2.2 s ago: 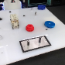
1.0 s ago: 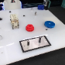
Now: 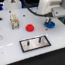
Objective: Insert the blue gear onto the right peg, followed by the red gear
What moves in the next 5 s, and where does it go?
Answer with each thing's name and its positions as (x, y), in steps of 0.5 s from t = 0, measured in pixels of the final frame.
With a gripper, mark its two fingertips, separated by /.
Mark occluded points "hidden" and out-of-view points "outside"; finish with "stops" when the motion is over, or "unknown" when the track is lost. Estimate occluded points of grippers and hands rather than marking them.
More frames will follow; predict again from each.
blue gear: (50, 24) (50, 24) (50, 24) (50, 24) (50, 24) (51, 24) (51, 23) (50, 23) (48, 25) (46, 28) (44, 31)
gripper: (48, 25)/(63, 23) (42, 29)/(57, 27) (42, 29)/(56, 28) (42, 29)/(56, 27) (43, 29)/(55, 28) (45, 28)/(54, 27) (46, 26)/(56, 25) (43, 26)/(54, 25) (40, 27)/(53, 26) (36, 31)/(51, 29) (31, 37)/(47, 36)

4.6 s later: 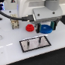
blue gear: (45, 29) (44, 32) (42, 35) (41, 37) (40, 36) (41, 36) (41, 36) (40, 41) (40, 41) stops
gripper: (35, 32)/(50, 30) (31, 39)/(46, 37) (28, 42)/(43, 40) (29, 41)/(44, 39) (28, 41)/(43, 39) (28, 41)/(43, 39) (29, 41)/(44, 39) (28, 46)/(43, 45) (28, 48)/(42, 46) (27, 40)/(48, 38) (25, 31)/(46, 29)

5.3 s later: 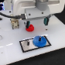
red gear: (30, 28) (30, 28) (30, 28) (30, 28) (30, 28) (30, 28) (30, 28) (30, 28) (31, 27) (32, 25) (34, 25)
gripper: (23, 27)/(42, 26) (20, 26)/(38, 24) (19, 27)/(37, 26) (19, 27)/(36, 26) (17, 28)/(35, 27) (16, 30)/(33, 29) (16, 31)/(33, 30) (17, 31)/(32, 30) (21, 30)/(29, 29) (23, 27)/(31, 26) (23, 27)/(33, 26)

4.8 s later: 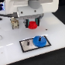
red gear: (33, 25) (35, 26) (37, 30) (38, 33) (38, 34) (39, 35) (40, 35) (40, 36) (41, 36) (41, 37) (41, 36)
gripper: (22, 27)/(32, 26) (24, 27)/(34, 26) (26, 31)/(36, 30) (27, 36)/(37, 35) (27, 38)/(37, 37) (29, 37)/(39, 36) (29, 38)/(39, 37) (30, 39)/(40, 37) (31, 41)/(41, 39) (31, 40)/(41, 39) (30, 39)/(40, 38)

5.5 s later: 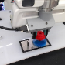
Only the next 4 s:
red gear: (40, 36) (40, 36) (40, 36) (41, 35) (41, 36) (41, 37) (40, 38) (40, 39) (40, 39)
gripper: (30, 40)/(40, 38) (29, 39)/(39, 38) (29, 40)/(39, 38) (30, 38)/(40, 37) (30, 40)/(40, 39) (30, 41)/(40, 40) (30, 42)/(40, 41) (30, 44)/(39, 43) (29, 40)/(42, 38)

